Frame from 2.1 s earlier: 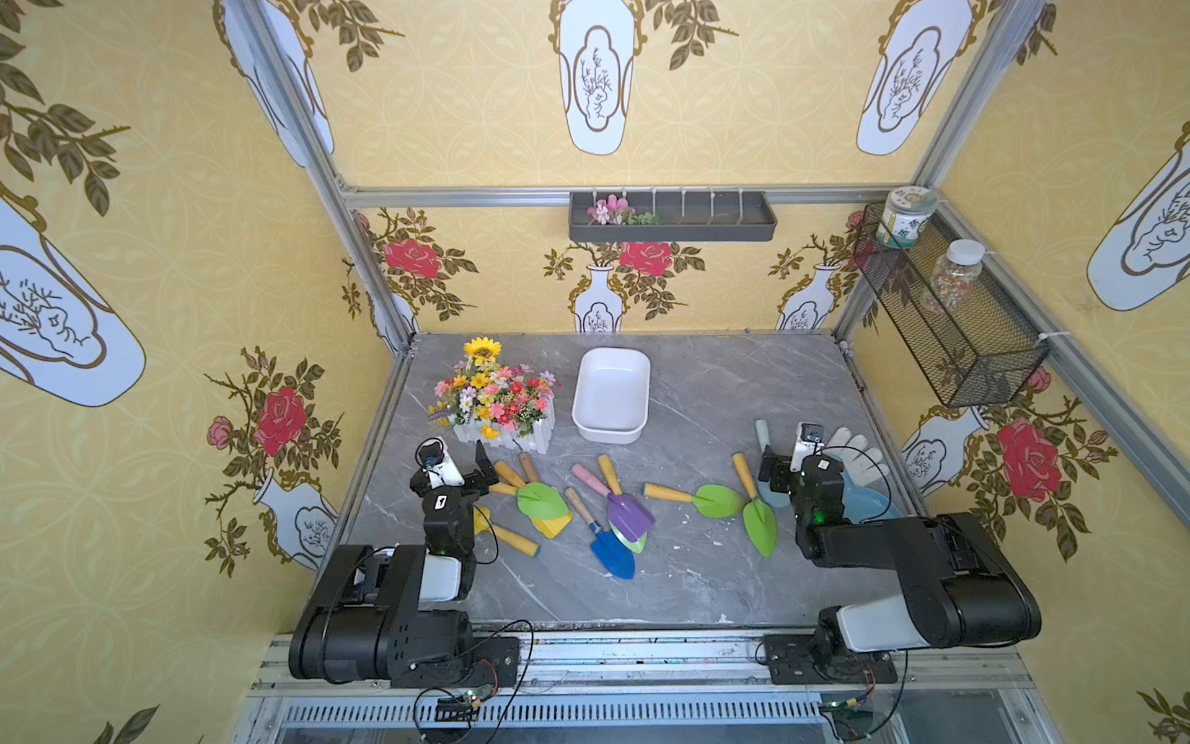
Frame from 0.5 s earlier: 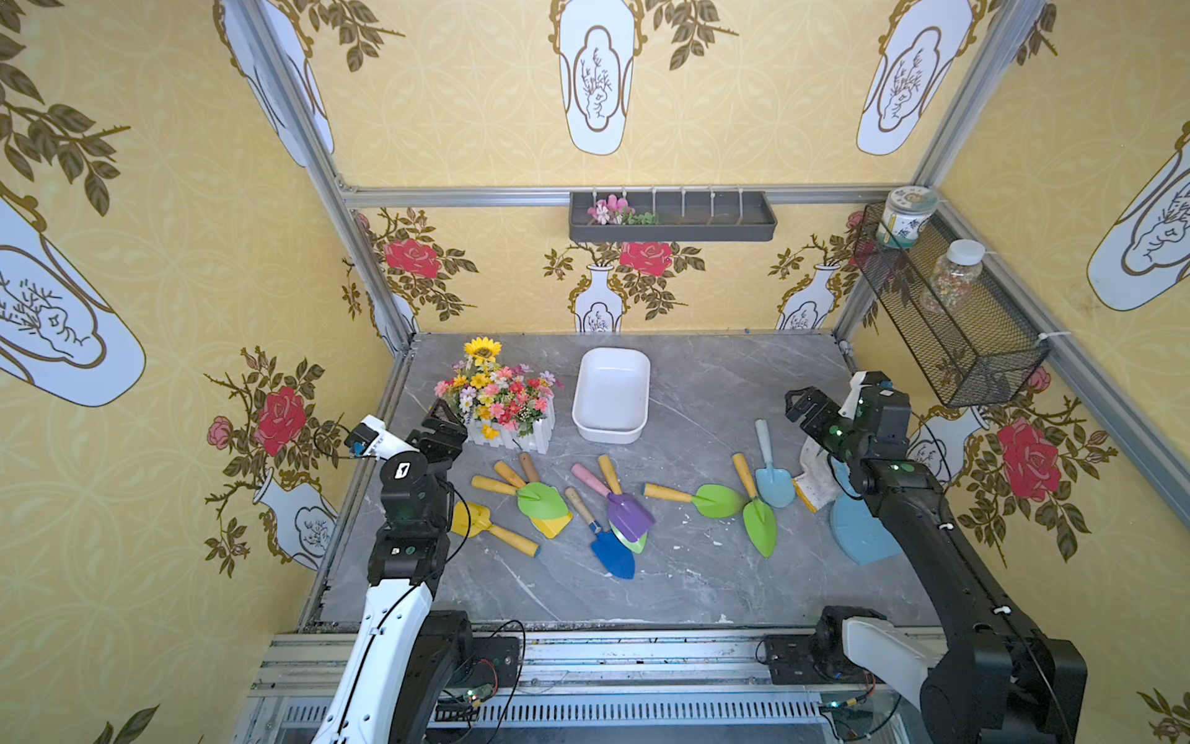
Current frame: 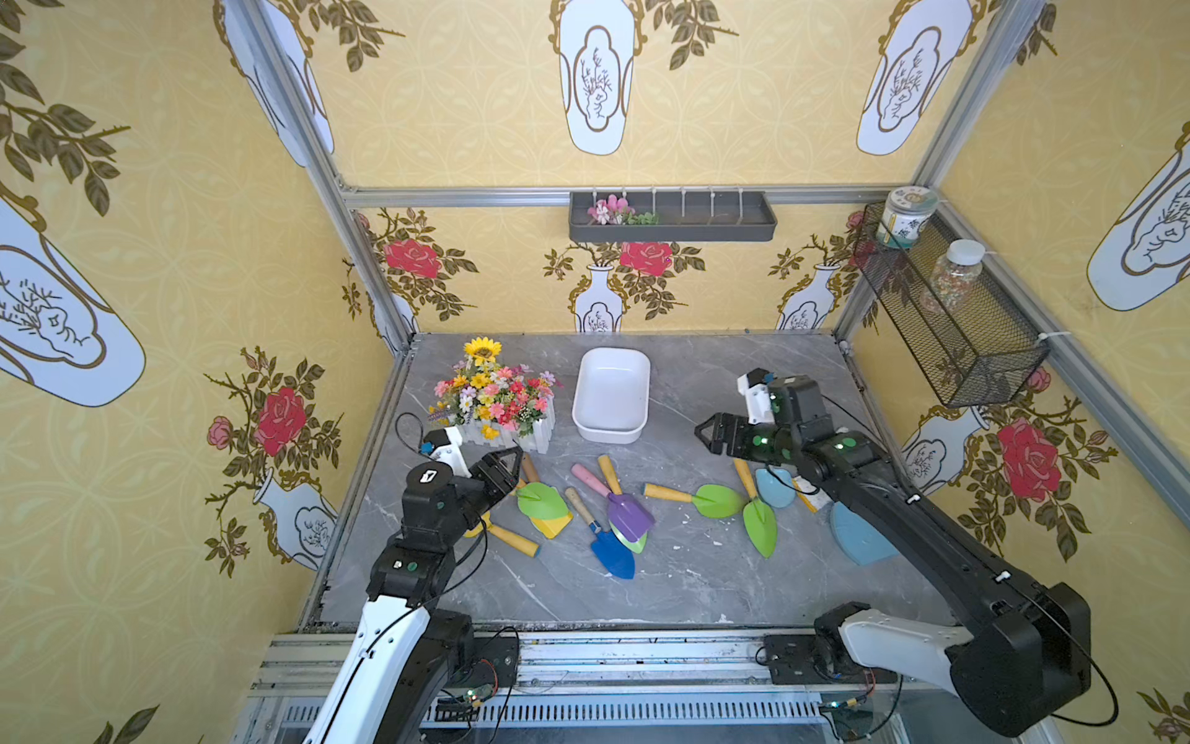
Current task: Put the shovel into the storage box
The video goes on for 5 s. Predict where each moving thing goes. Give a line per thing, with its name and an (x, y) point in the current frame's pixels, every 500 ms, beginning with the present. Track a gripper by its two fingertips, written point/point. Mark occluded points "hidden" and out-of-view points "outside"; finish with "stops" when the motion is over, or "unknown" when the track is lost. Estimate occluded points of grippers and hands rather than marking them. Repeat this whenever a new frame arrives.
green round shovel with yellow handle: (701, 498) (701, 498) (701, 498) (698, 500) (690, 504) (683, 468) (644, 420) (628, 401) (642, 413) (658, 417) (660, 419)
white storage box: (612, 394) (612, 394) (612, 394) (612, 394) (612, 394) (612, 394) (612, 394) (614, 396) (627, 405) (641, 410) (646, 411)
left gripper: (519, 469)/(517, 448) (569, 504)/(575, 489) (576, 502)/(584, 487) (576, 502)/(584, 487) (576, 502)/(584, 487) (570, 499)/(578, 484) (557, 497)/(564, 480) (552, 501)/(560, 486) stops
right gripper: (707, 448)/(695, 430) (677, 500)/(669, 482) (667, 506)/(658, 482) (666, 502)/(659, 485) (667, 490)/(672, 478) (666, 449)/(677, 443) (638, 394)/(651, 396) (630, 377)/(641, 385) (639, 389)/(652, 395) (650, 391)/(666, 395) (651, 392)/(670, 396)

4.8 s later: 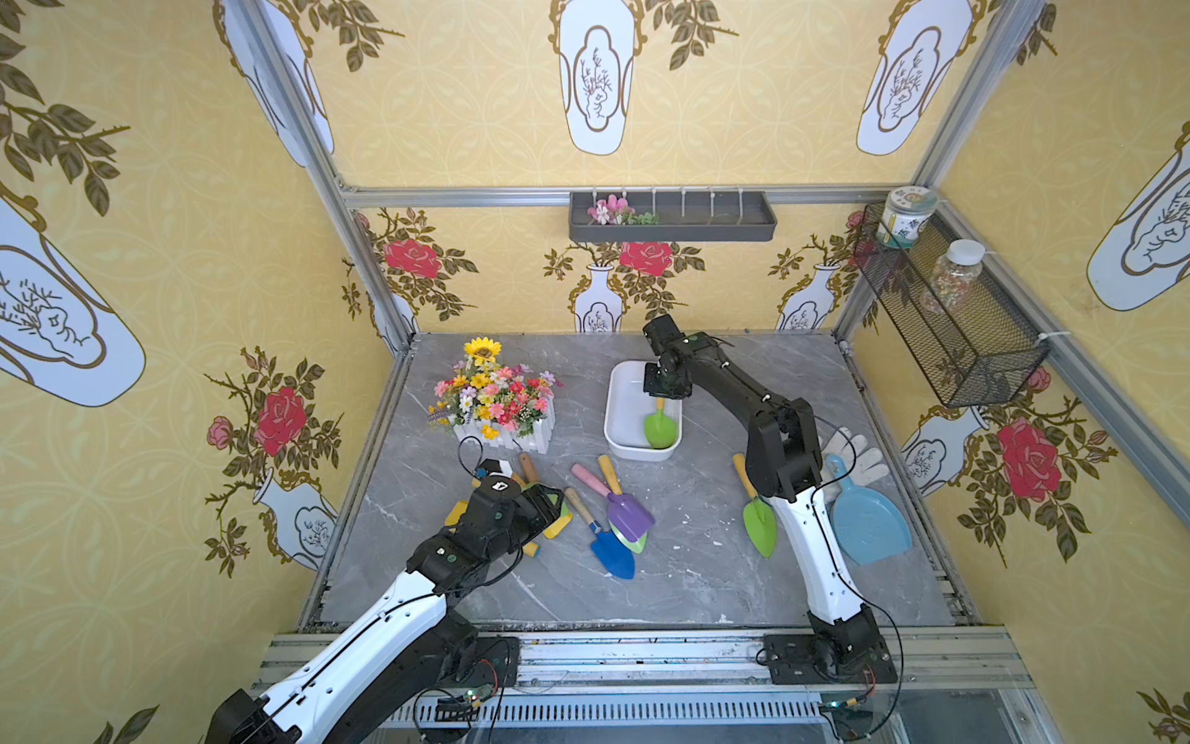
green pointed shovel with yellow handle: (755, 511) (755, 511) (755, 511) (755, 511) (755, 511) (755, 511) (754, 511) (746, 503) (719, 471) (692, 439) (662, 415)
left gripper: (556, 506)/(563, 491) (556, 506)/(563, 491) (561, 500)/(567, 486) (565, 495)/(571, 480) (582, 489)/(589, 474) (605, 493)/(612, 478) (613, 495)/(621, 481) (610, 496)/(618, 483) (604, 496)/(611, 482) (597, 495)/(604, 480) (593, 498)/(601, 484)
right gripper: (651, 392)/(669, 396) (651, 392)/(671, 396) (655, 415)/(666, 409) (659, 437)/(660, 423) (703, 463)/(705, 445) (729, 476)/(743, 470) (738, 484)/(754, 482) (733, 480)/(746, 478) (709, 451)/(722, 450) (684, 422)/(697, 422) (654, 396)/(667, 398)

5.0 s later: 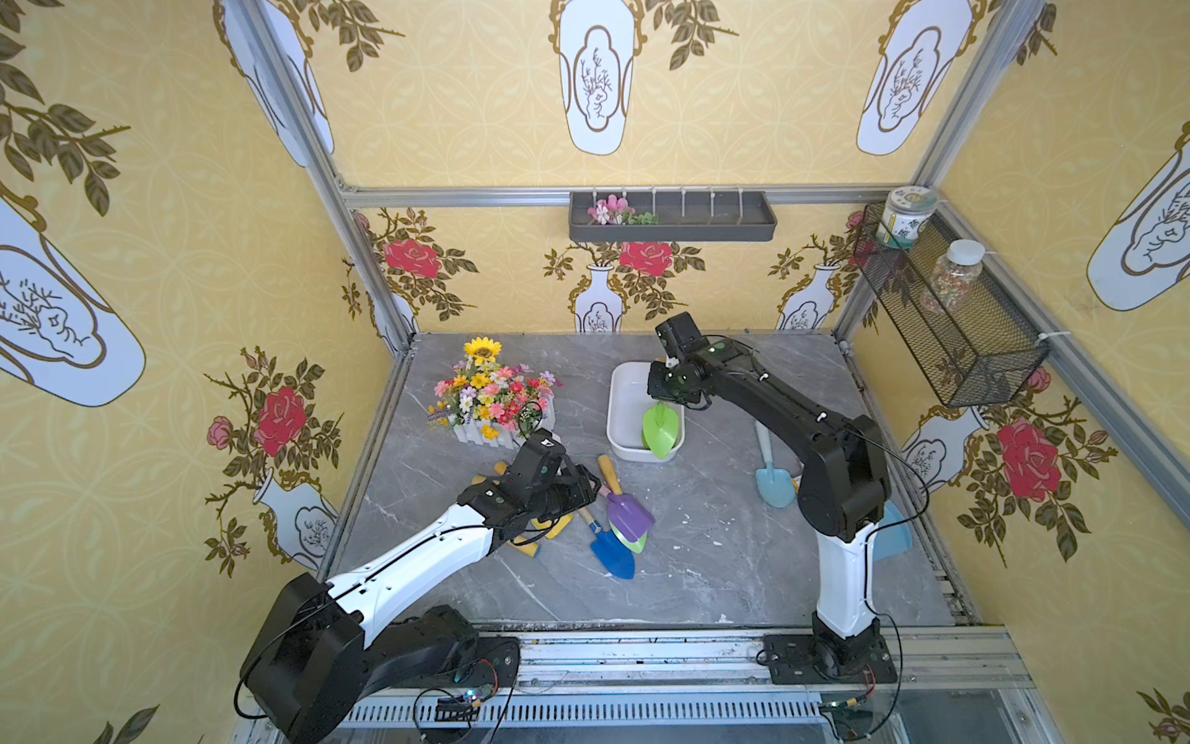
left gripper: (593, 498)/(601, 484) (588, 504)/(595, 489) (586, 506)/(594, 491) (586, 506)/(593, 491) (584, 506)/(592, 491) (596, 503)/(603, 488) (618, 496)/(625, 481) (635, 496)/(643, 481) (637, 499)/(646, 484) (633, 502)/(641, 487) (629, 502)/(637, 487)
right gripper: (654, 396)/(667, 398) (643, 391)/(656, 394) (642, 401)/(656, 405) (643, 404)/(661, 407) (651, 413)/(669, 416) (670, 430)/(688, 435) (709, 443)/(727, 449) (744, 447)/(765, 453) (755, 450)/(775, 455) (756, 452)/(771, 454) (749, 450)/(762, 454)

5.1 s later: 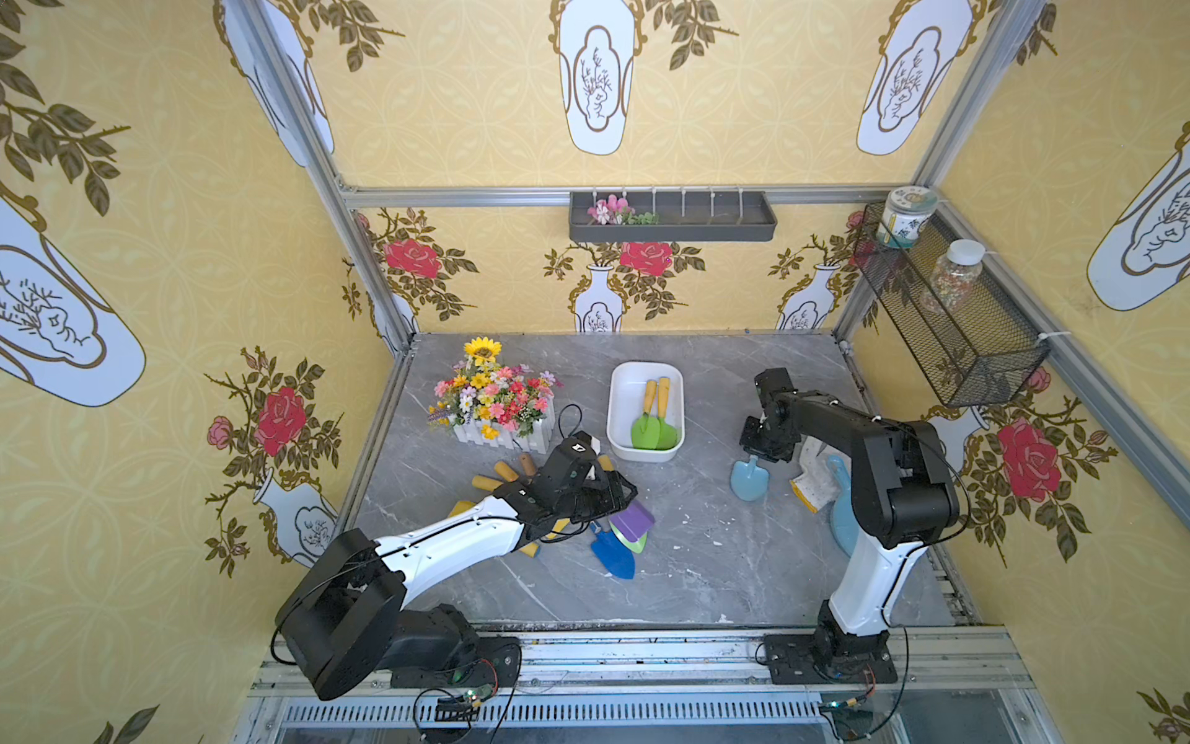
light blue shovel: (751, 465) (731, 445) (701, 424) (675, 410) (666, 415) stops
left gripper: (628, 502)/(636, 487) (619, 495)/(627, 480) (602, 489)/(610, 474) (596, 494)/(604, 479) (593, 496)/(601, 481) (593, 497)/(601, 482) (592, 498)/(599, 483) (585, 501)/(592, 486) (580, 503)/(587, 488) (583, 500)/(591, 485) (589, 495)/(599, 481)
right gripper: (747, 450)/(761, 454) (725, 432)/(738, 433) (694, 409)/(707, 411) (667, 395)/(680, 397) (659, 401)/(672, 403) (658, 407)/(674, 408) (657, 407)/(676, 409) (650, 416)/(671, 420) (651, 437)/(669, 440) (660, 456)/(676, 457) (675, 474)/(689, 474)

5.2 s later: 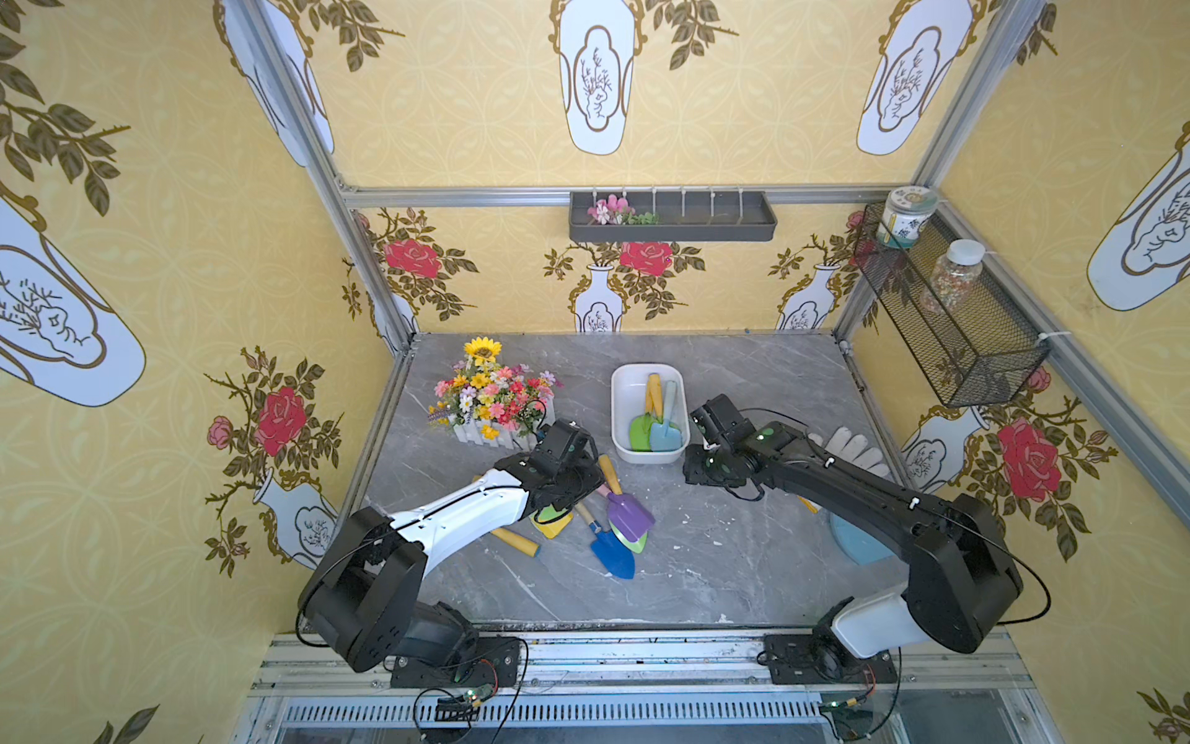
purple shovel with pink handle: (617, 506) (617, 506) (615, 507) (611, 502) (615, 478) (627, 432) (634, 399) (633, 404) (632, 416) stops
left gripper: (593, 491)/(604, 478) (593, 494)/(605, 481) (593, 497)/(606, 485) (593, 491)/(606, 481) (599, 467)/(613, 458) (614, 422)/(628, 415) (624, 392)/(639, 386) (625, 397)/(640, 392) (622, 405)/(638, 402) (619, 405)/(635, 401) (606, 427)/(621, 417)

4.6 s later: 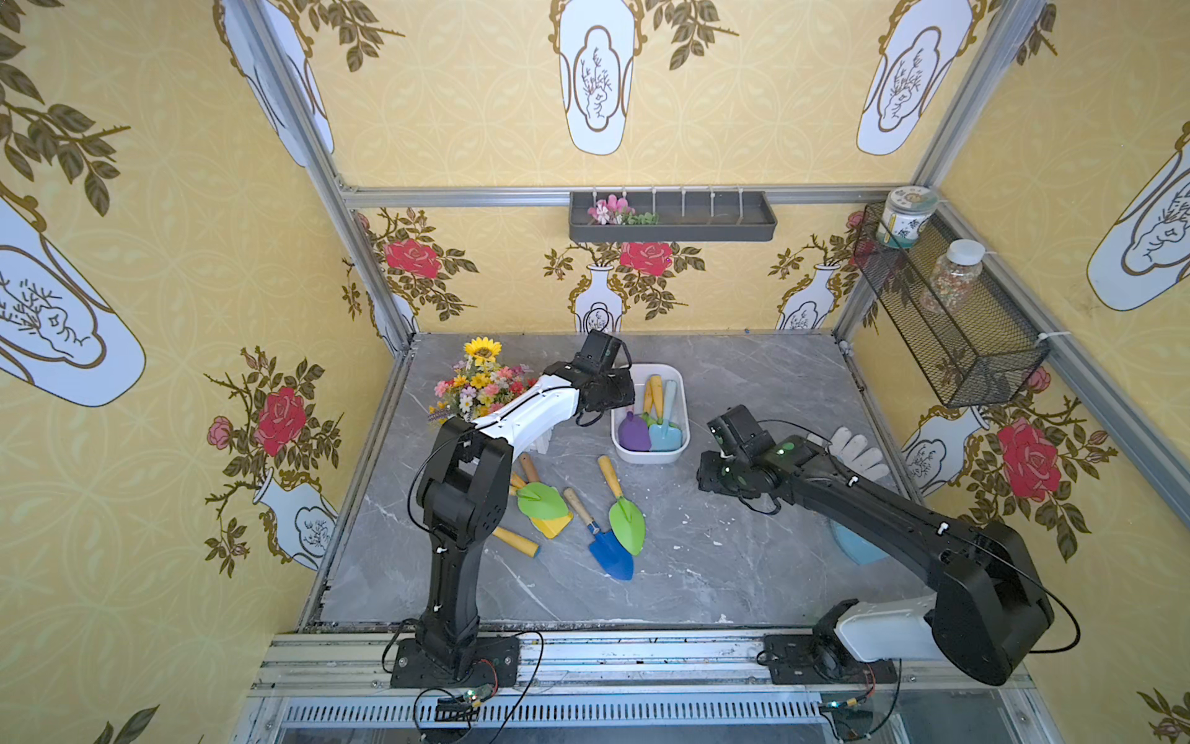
green pointed shovel with yellow handle: (623, 510) (623, 510) (623, 510) (623, 510) (622, 510) (620, 509) (619, 500) (626, 475) (648, 438) (667, 407) (666, 408)
left gripper: (617, 405)/(634, 400) (603, 432)/(618, 422) (588, 460)/(600, 445) (572, 487)/(581, 472) (568, 494)/(578, 480) stops
right gripper: (697, 487)/(710, 487) (663, 489)/(676, 488) (631, 491)/(645, 489) (611, 492)/(628, 488) (608, 494)/(624, 490) (606, 496)/(621, 491) (606, 485)/(621, 482) (615, 461)/(629, 458) (639, 422)/(654, 420) (659, 391)/(674, 391) (659, 392)/(674, 393)

